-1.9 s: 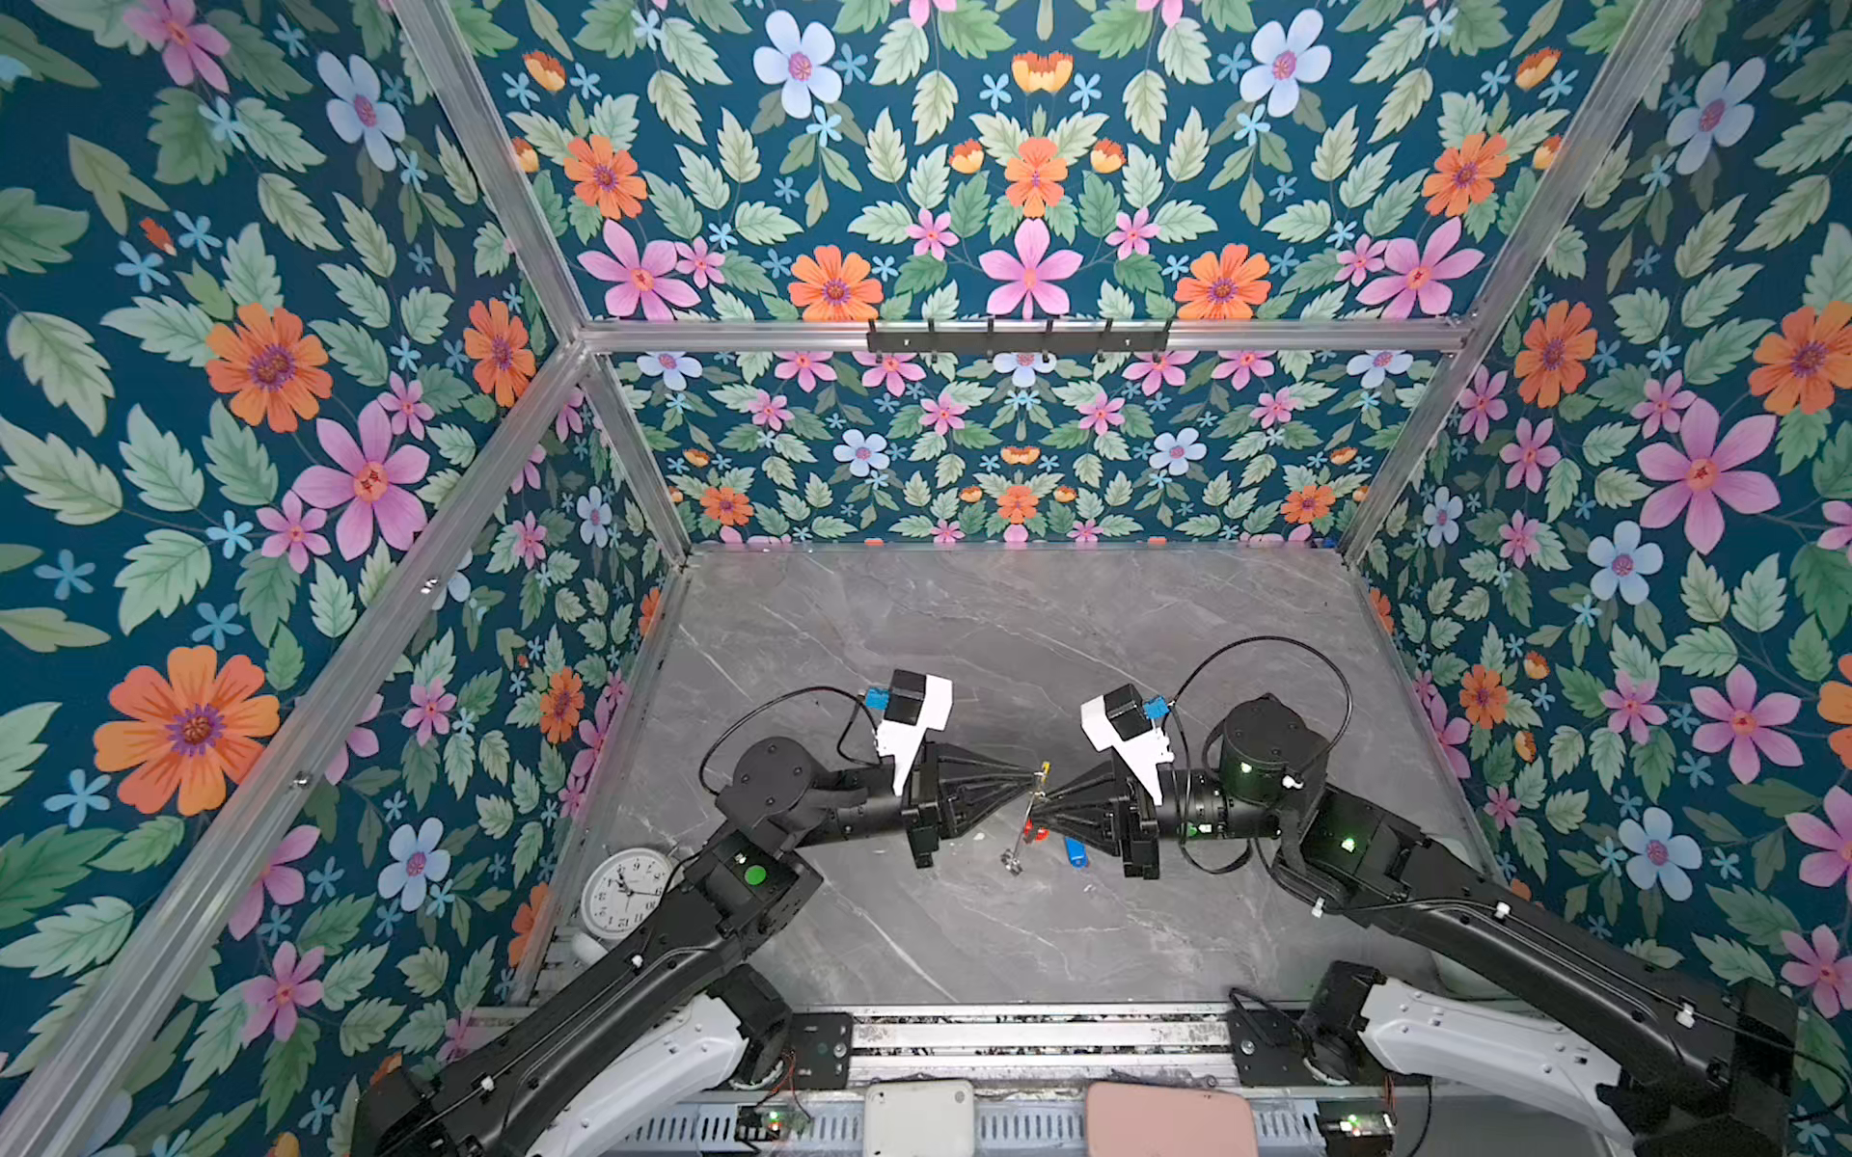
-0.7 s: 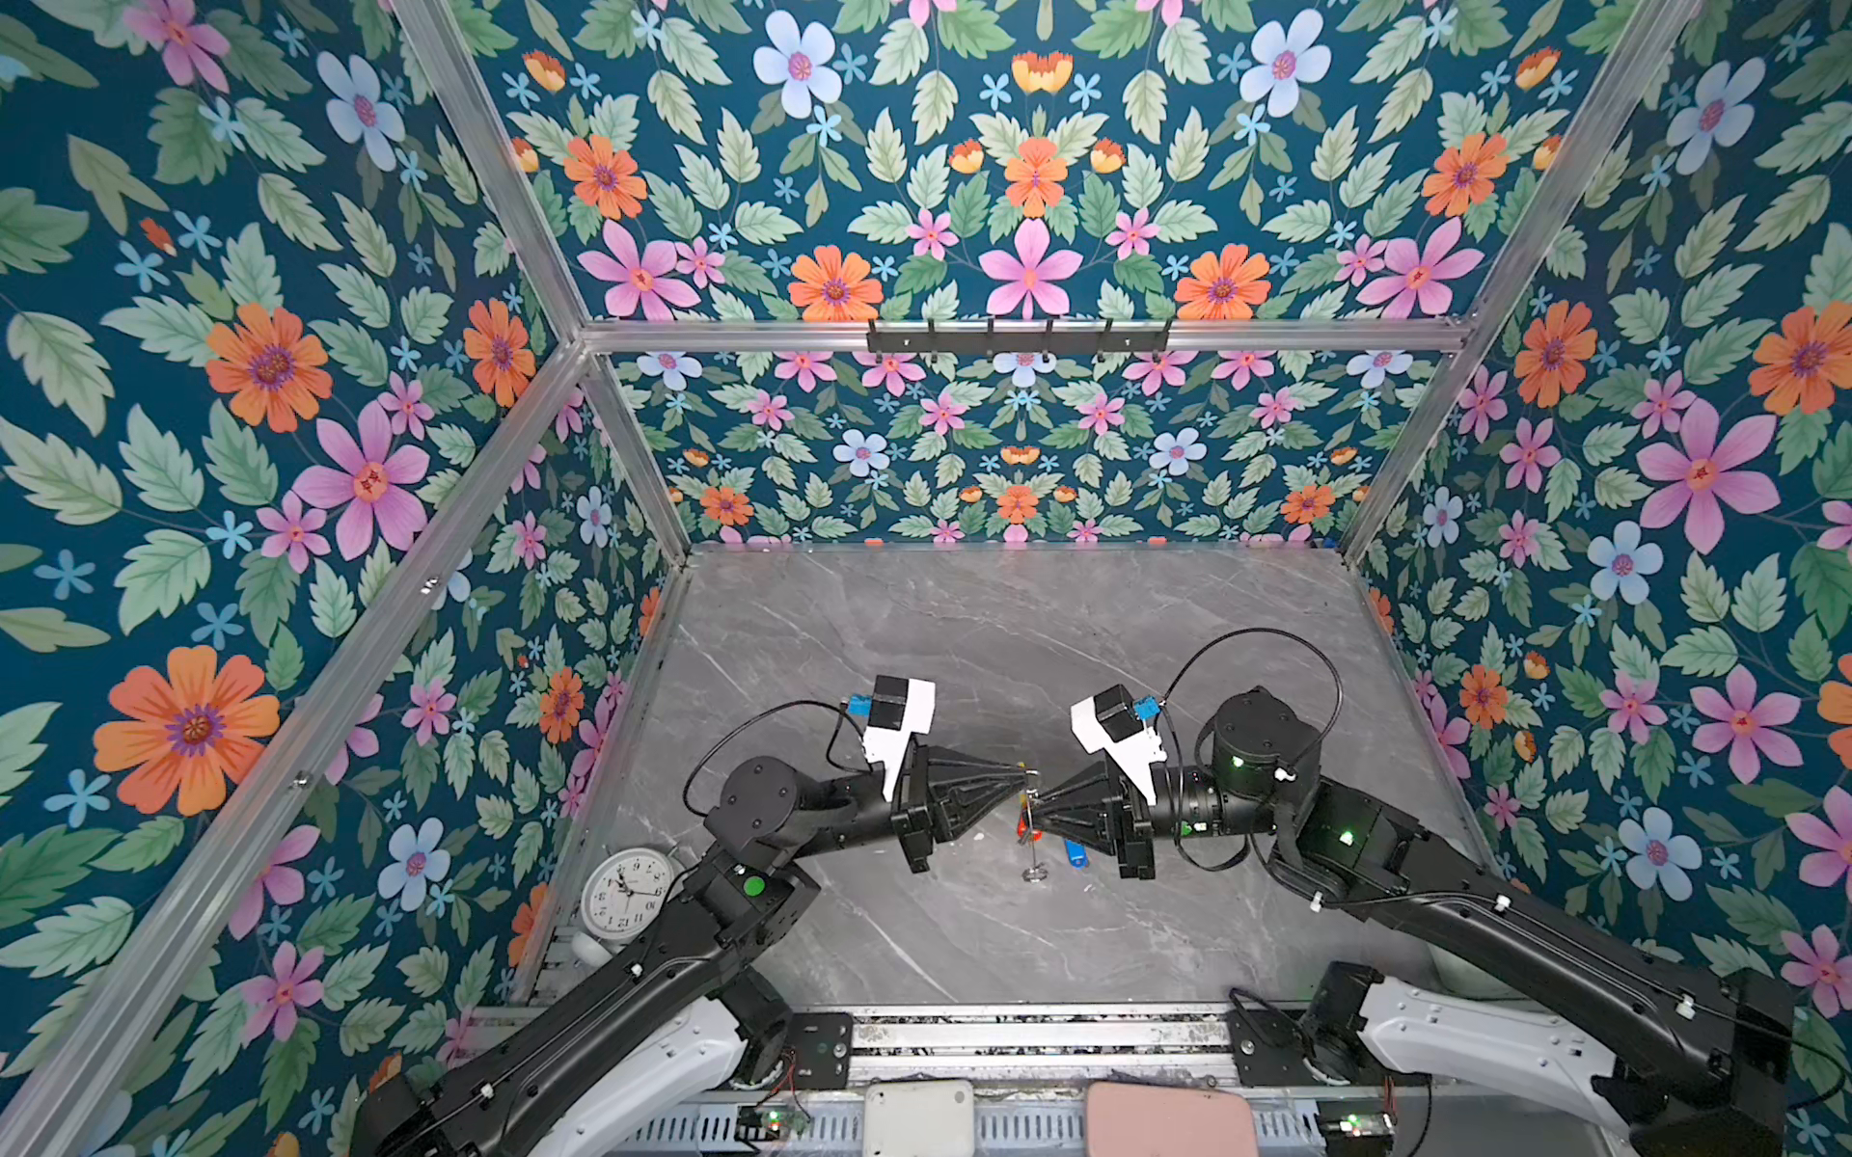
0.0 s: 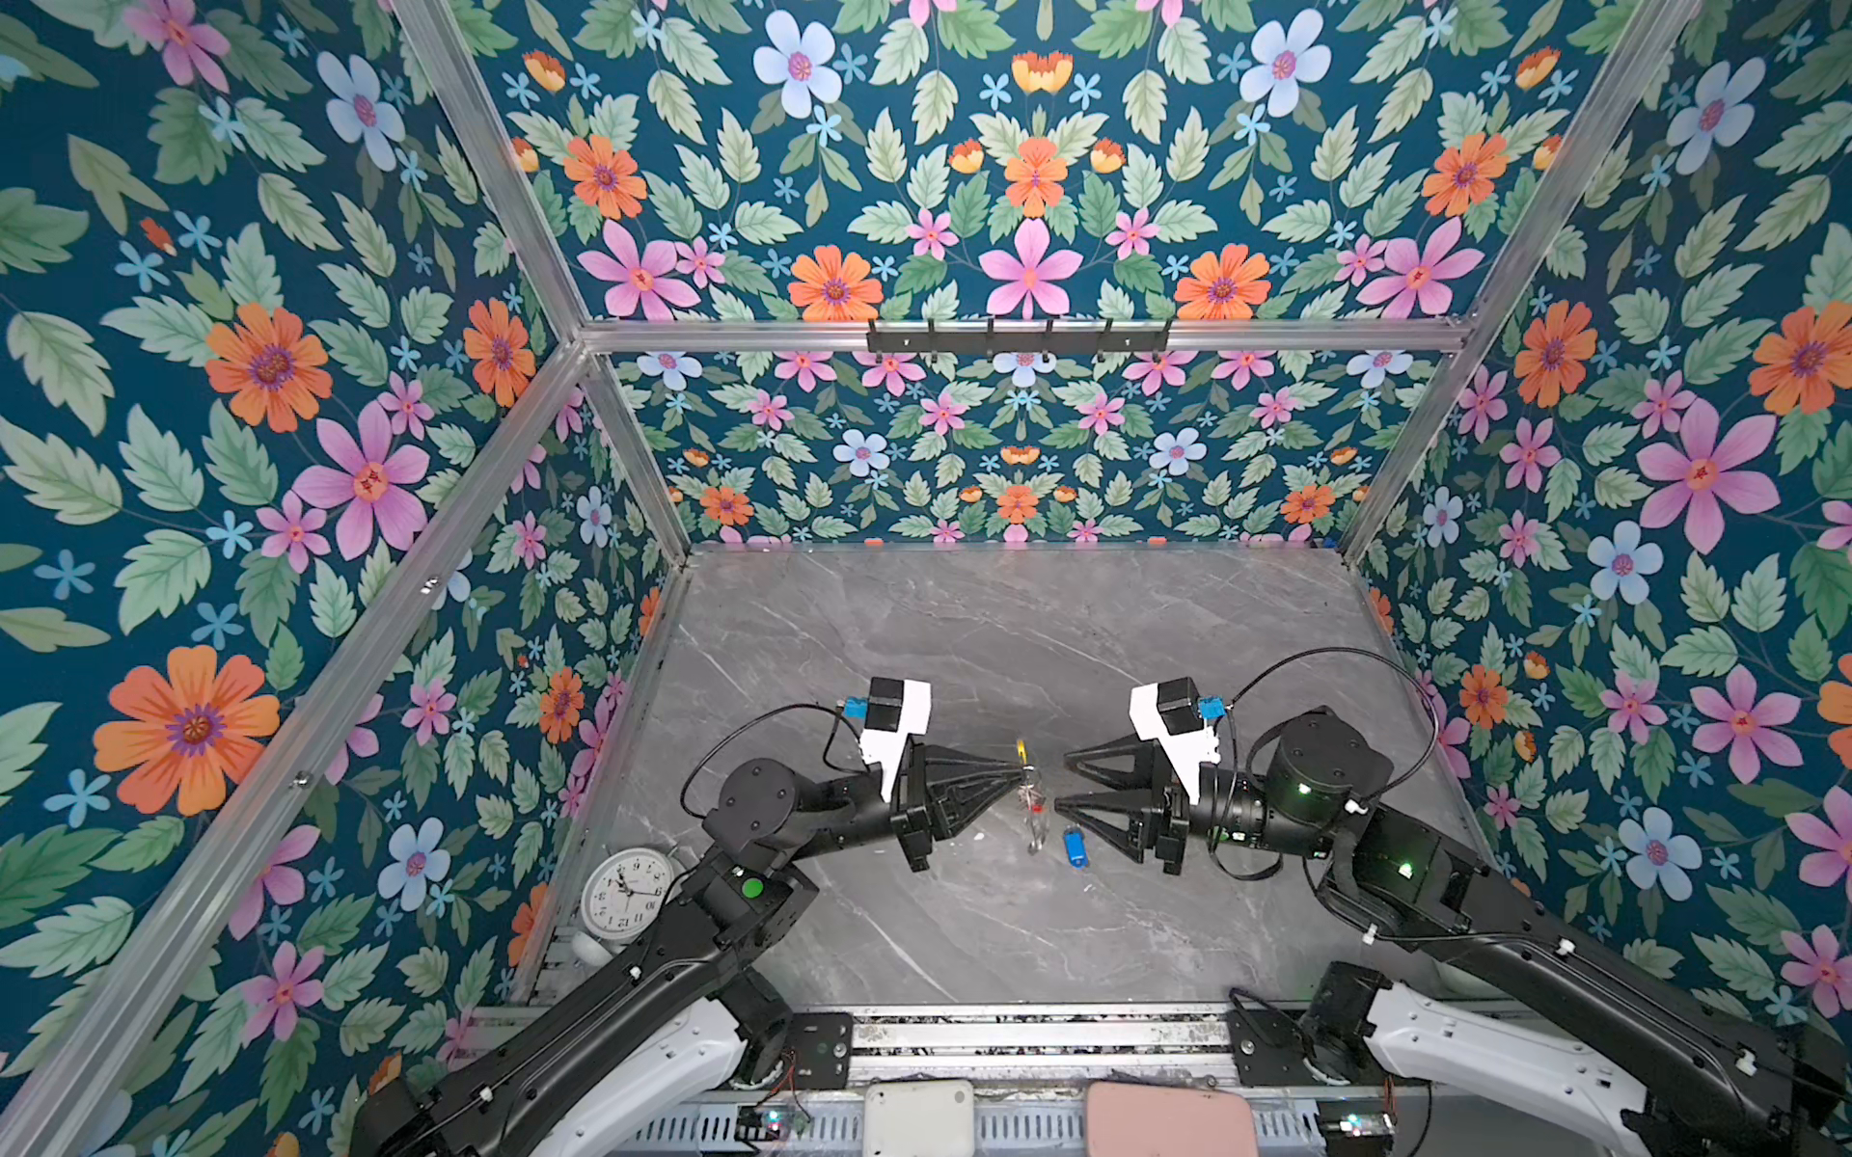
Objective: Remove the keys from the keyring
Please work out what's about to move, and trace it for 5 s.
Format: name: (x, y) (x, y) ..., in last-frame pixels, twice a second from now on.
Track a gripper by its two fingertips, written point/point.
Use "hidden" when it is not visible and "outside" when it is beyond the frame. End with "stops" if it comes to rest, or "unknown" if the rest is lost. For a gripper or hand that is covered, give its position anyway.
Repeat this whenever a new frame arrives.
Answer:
large metal keyring with yellow sleeve: (1030, 793) (1027, 781) (1027, 819) (1022, 836) (1030, 813) (1032, 816) (1037, 832) (1036, 825) (1031, 819) stops

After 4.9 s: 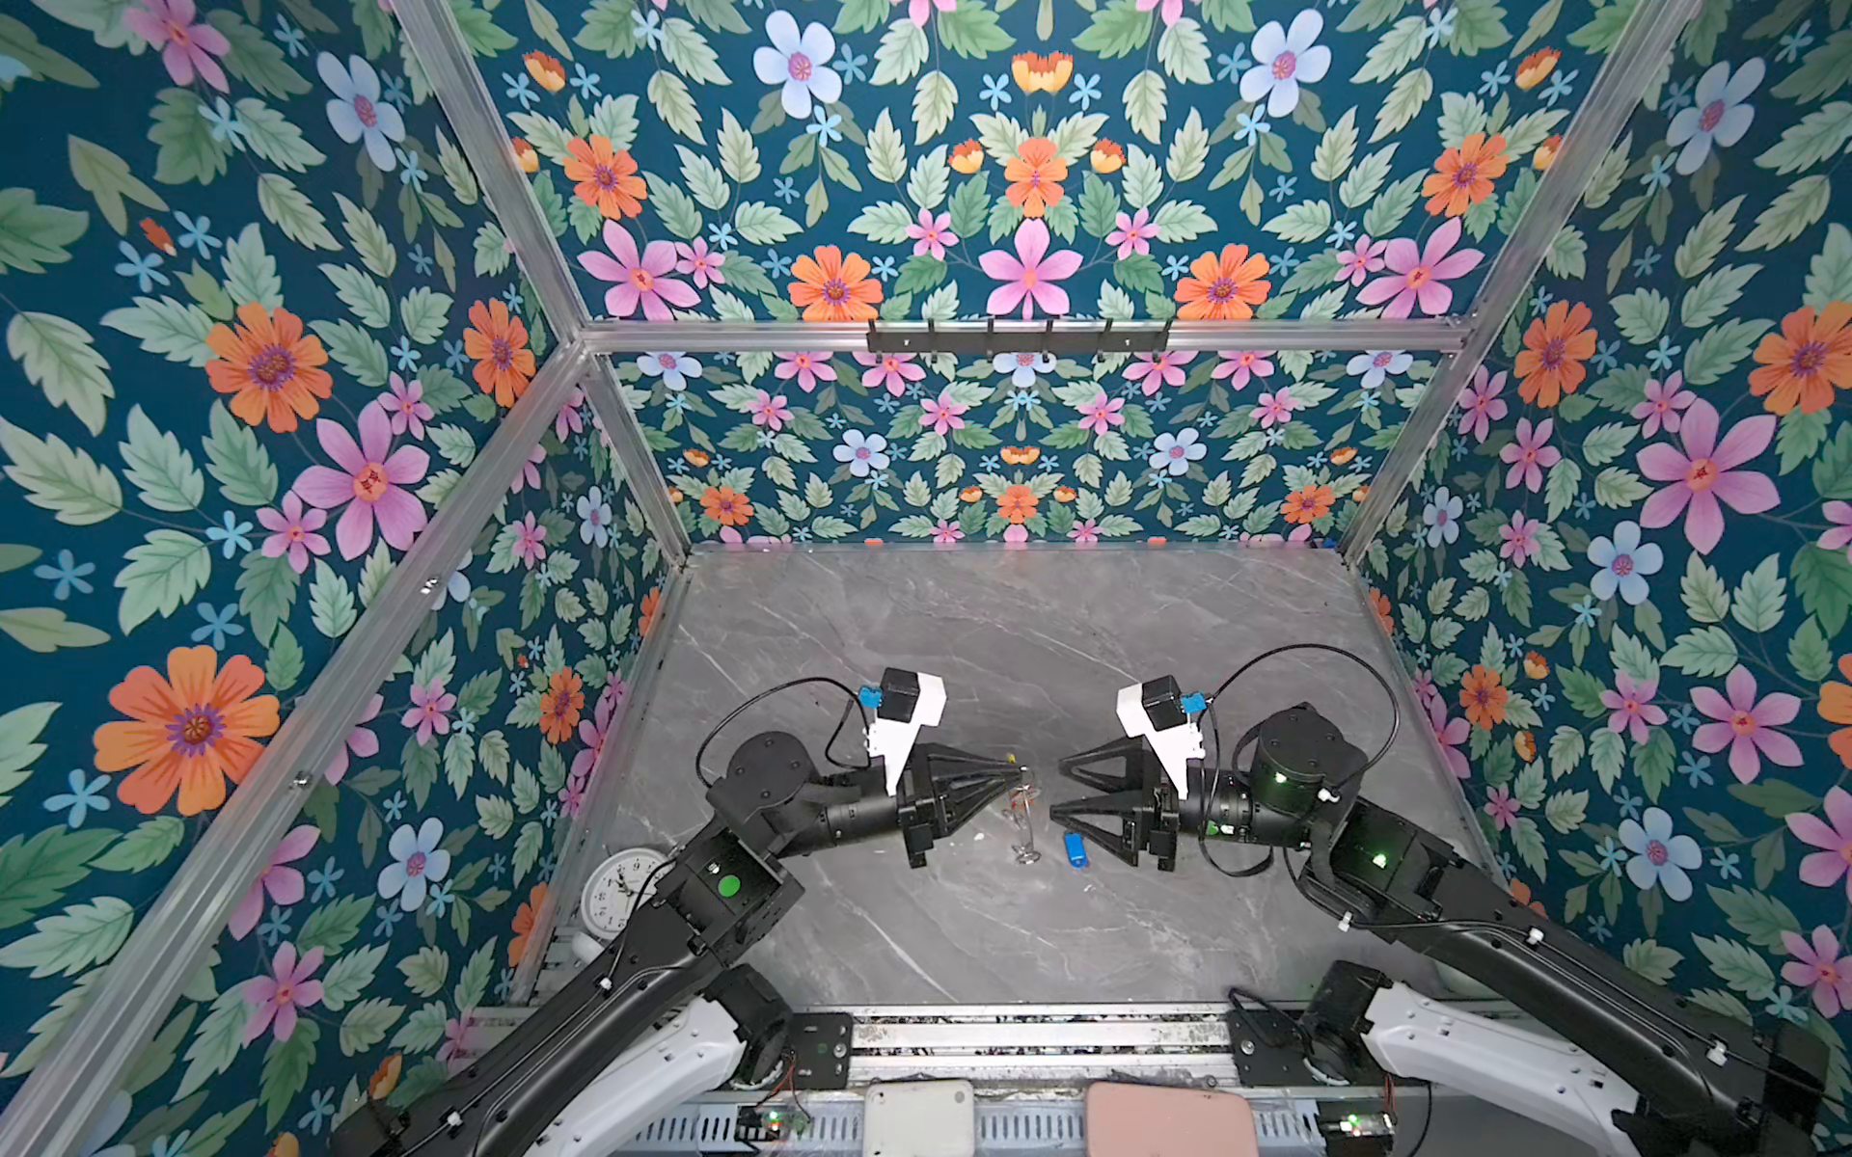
robot's right gripper: (1051, 810)/(1059, 769) (1033, 820)/(1039, 780) (1024, 810)/(1029, 777) (1024, 804)/(1024, 797) stops

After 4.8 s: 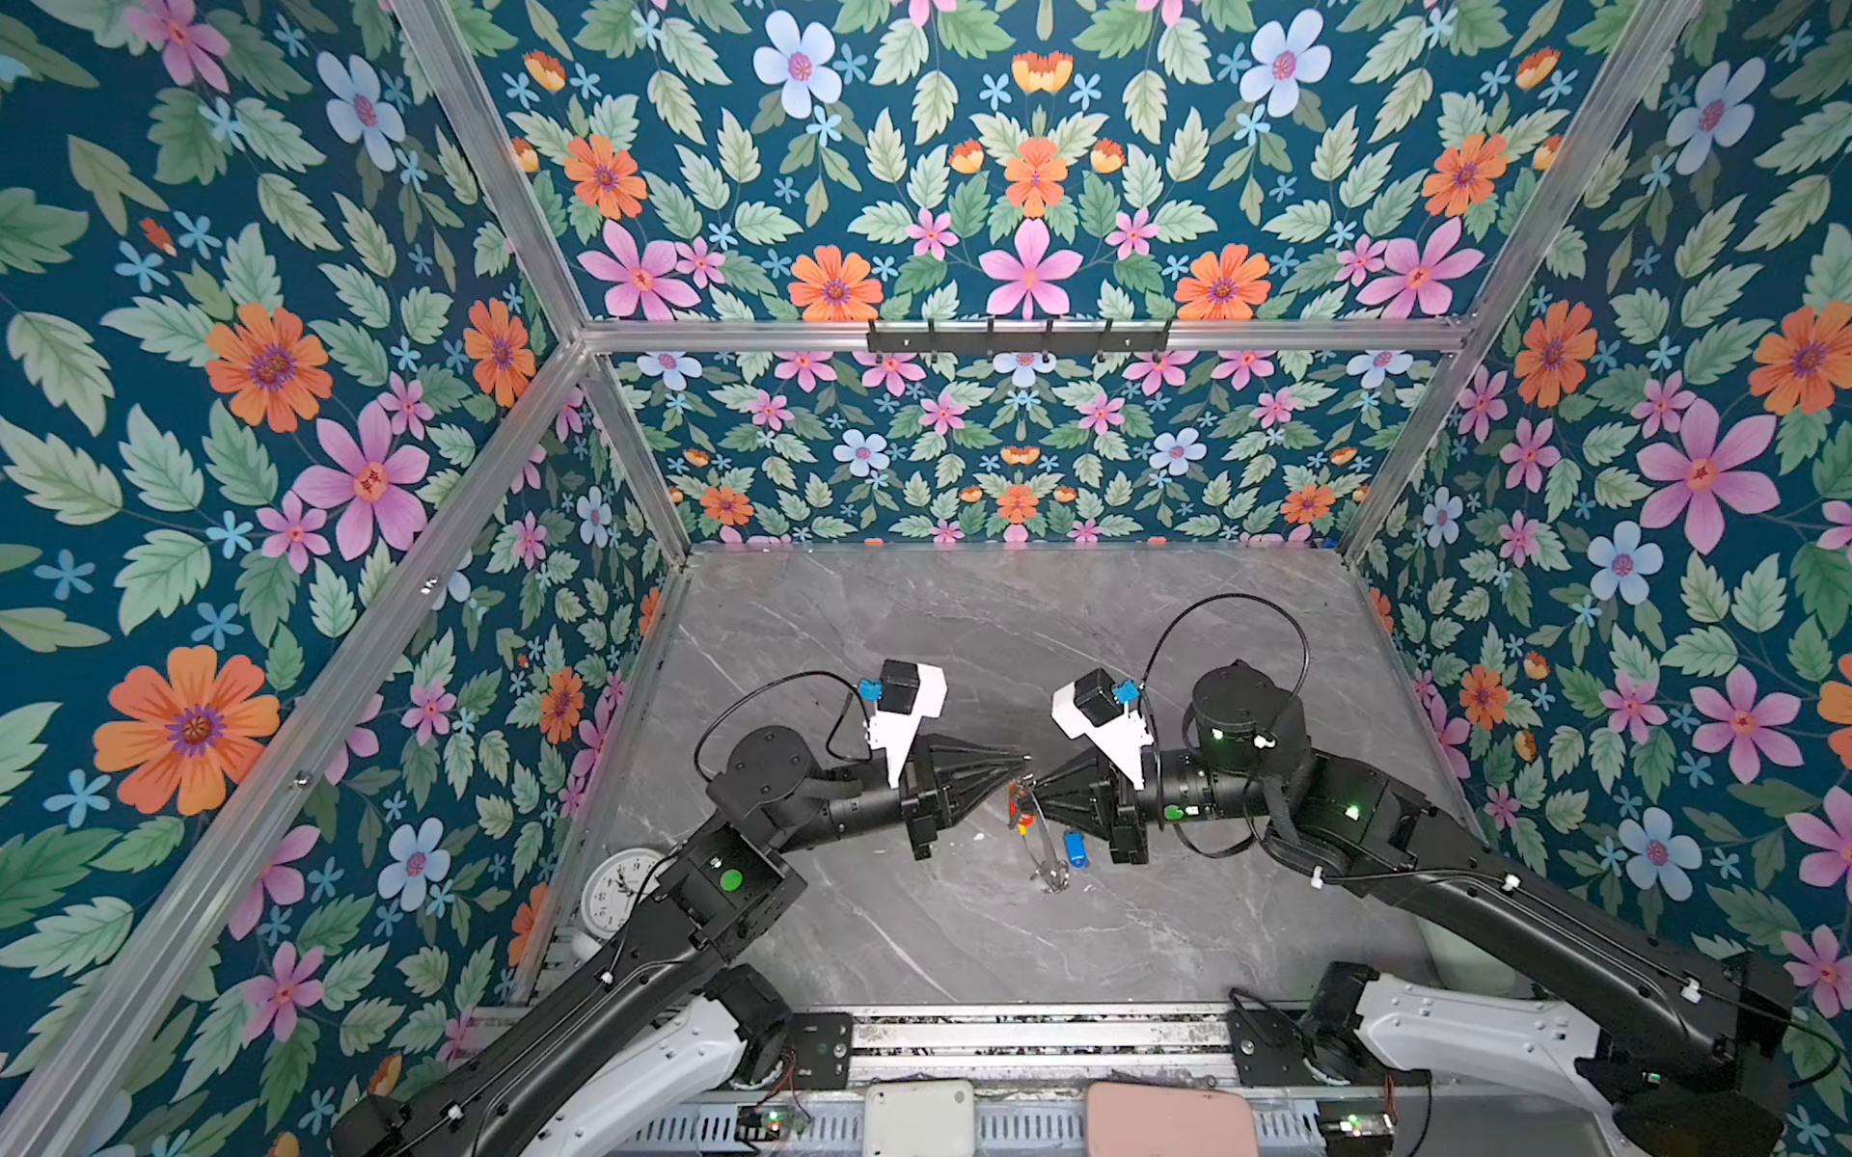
large metal keyring with yellow sleeve: (1039, 824) (1029, 823) (1019, 819) (1008, 808) (1003, 798) (1006, 790) (1003, 785) (998, 784) (1001, 796) (997, 803) (985, 802)
robot's left gripper: (1023, 761)/(1023, 761) (1023, 763)/(1023, 763) (1026, 759)/(1026, 759) (1029, 756)/(1029, 756) (1030, 758)/(1030, 758) (1032, 755)/(1032, 755) (1031, 753)/(1031, 753) (1026, 753)/(1026, 753) (1021, 745)/(1021, 745) (1010, 746)/(1010, 746) (983, 752)/(983, 752)
robot's right gripper: (1020, 801)/(1020, 799) (1017, 801)/(1017, 799) (1014, 797)/(1014, 795) (1012, 792)/(1013, 790) (1016, 788)/(1017, 786) (1016, 784)/(1017, 782) (1013, 782)/(1013, 780) (1012, 783)/(1013, 781) (996, 783)/(996, 781) (1037, 793)/(1037, 791) (1073, 782)/(1074, 780)

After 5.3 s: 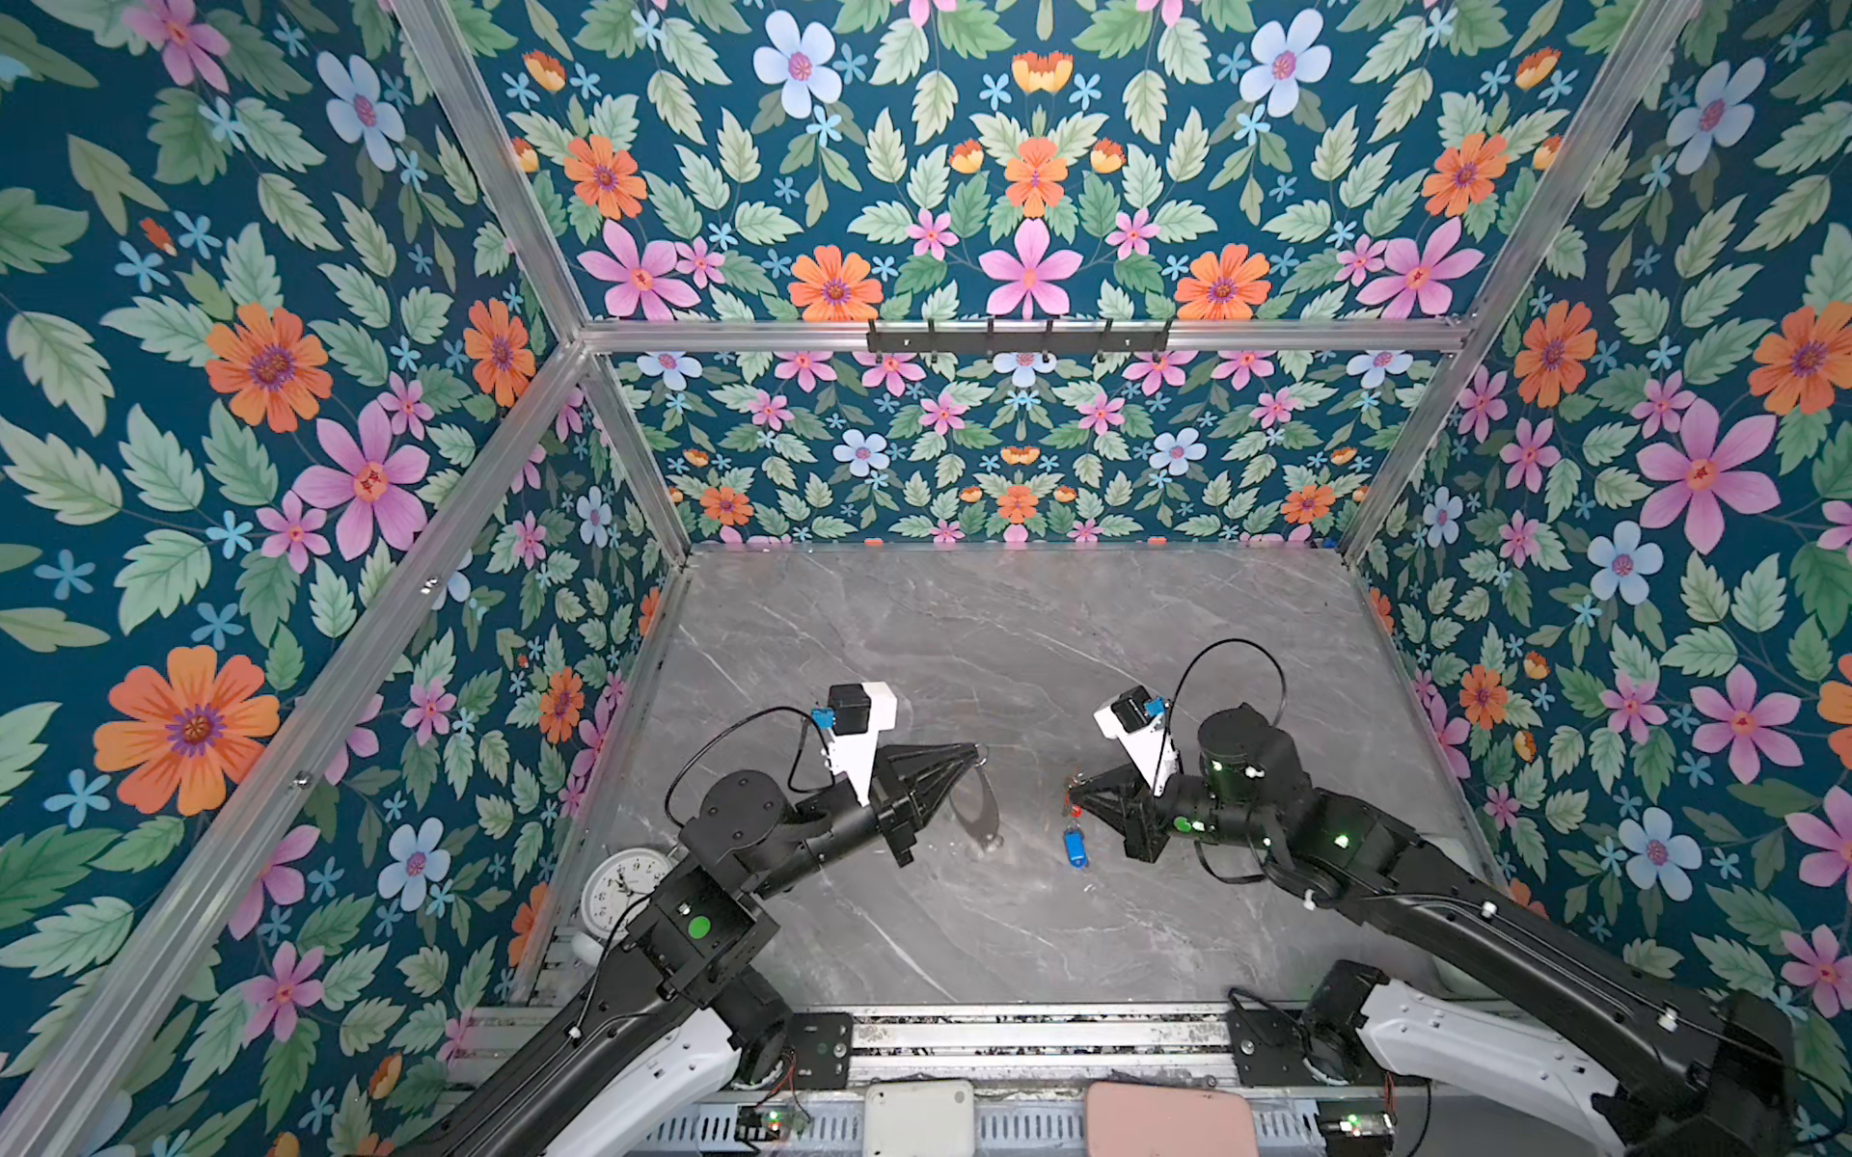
large metal keyring with yellow sleeve: (978, 801) (975, 830) (975, 793) (970, 783) (969, 776) (966, 761) (958, 743) (949, 793) (949, 851) stops
key with red tag: (1071, 795) (1030, 853) stops
robot's left gripper: (976, 751)/(976, 751) (969, 753)/(969, 753) (970, 754)/(970, 754) (970, 752)/(970, 752) (967, 735)/(967, 735) (969, 727)/(969, 727) (953, 716)/(973, 734) (904, 693)/(954, 747) stops
robot's right gripper: (1072, 795)/(1073, 793) (1027, 844)/(1028, 843) (1024, 851)/(1035, 846) (1032, 810)/(1063, 793) (997, 801)/(1026, 753) (966, 771)/(982, 744) (983, 740)/(984, 739) (962, 781)/(963, 781) (964, 826)/(965, 826) (962, 816)/(991, 804) (996, 770)/(1034, 749)

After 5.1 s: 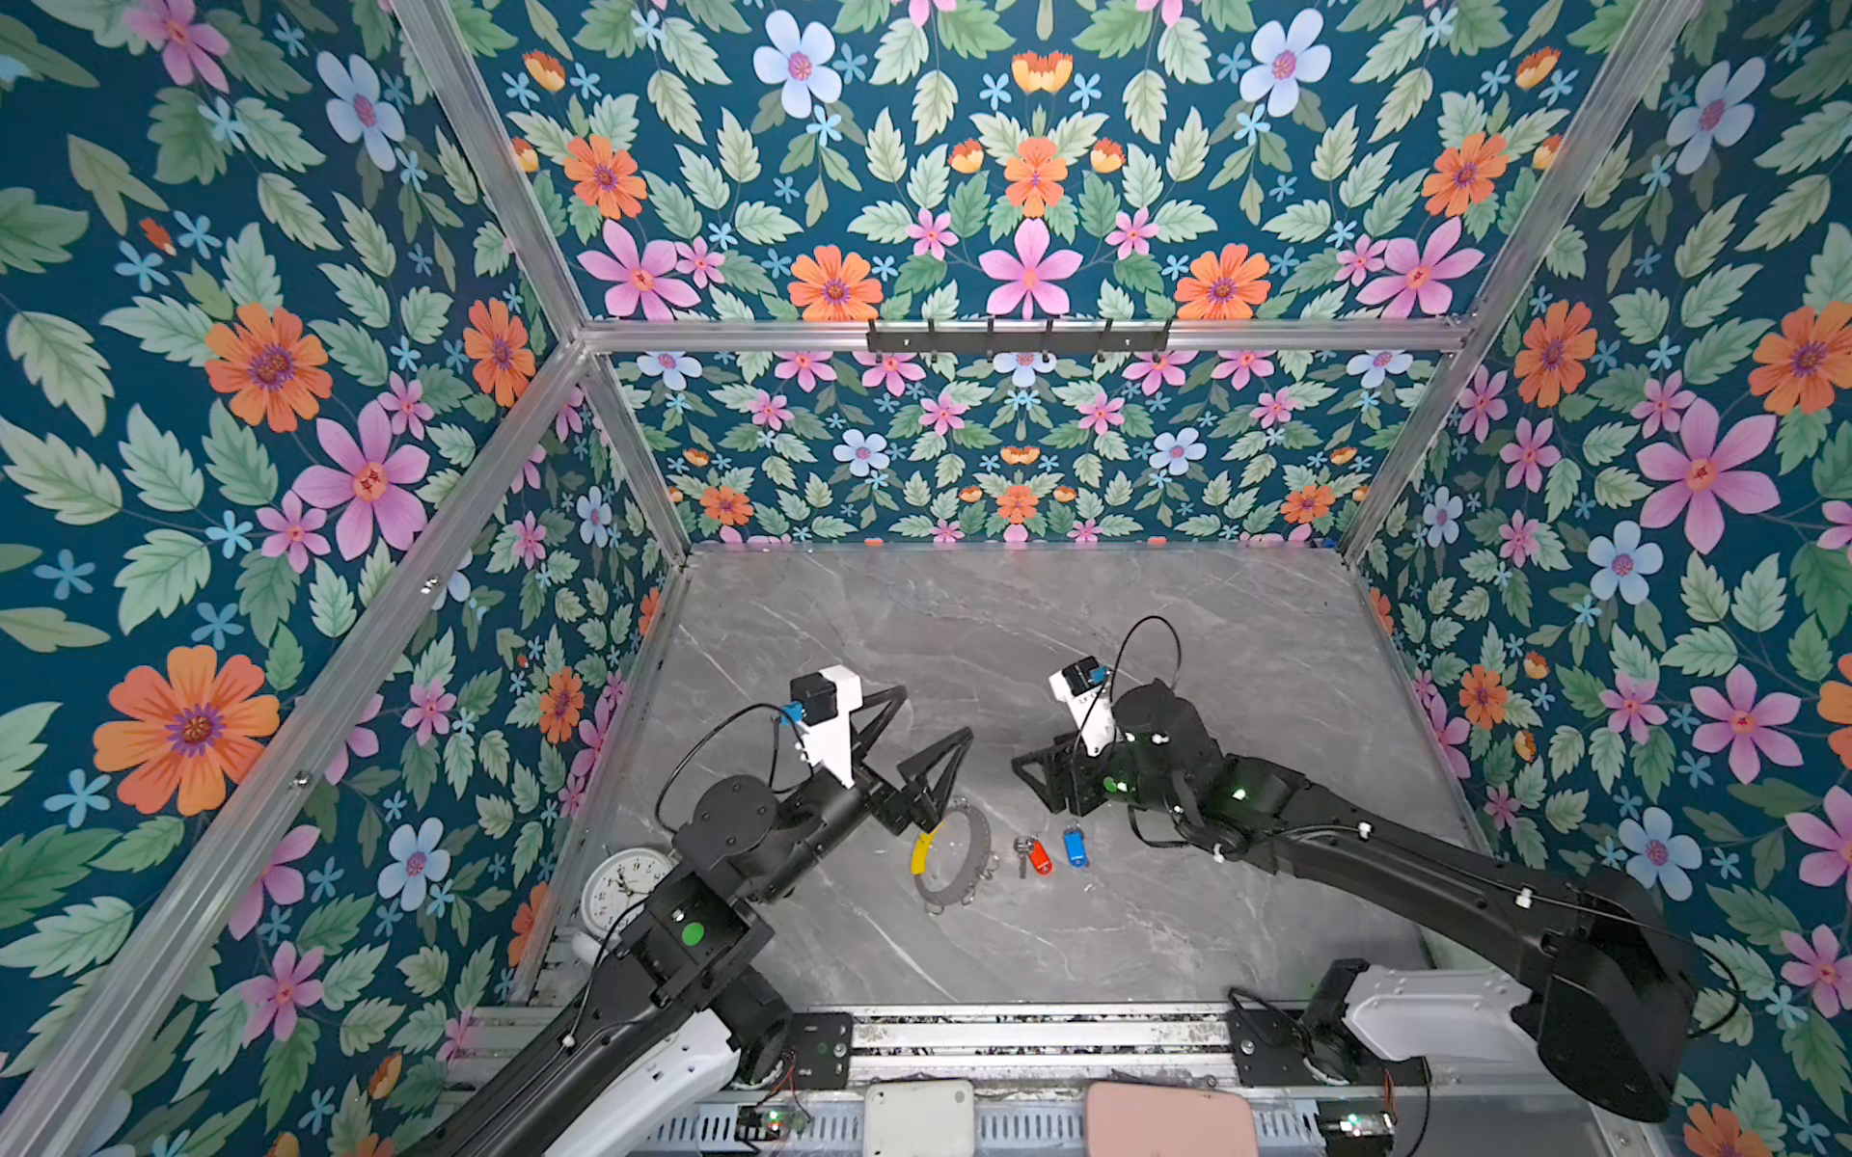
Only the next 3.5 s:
robot's left gripper: (910, 692)/(971, 732) (819, 692)/(892, 688) (711, 689)/(784, 670) (719, 726)/(789, 712) (714, 710)/(785, 695) stops
robot's right gripper: (1016, 765)/(1055, 744) (1069, 750)/(1123, 730) (1100, 736)/(1169, 718) (1130, 720)/(1205, 707) (1253, 703)/(1333, 716) (1251, 712)/(1323, 725) stops

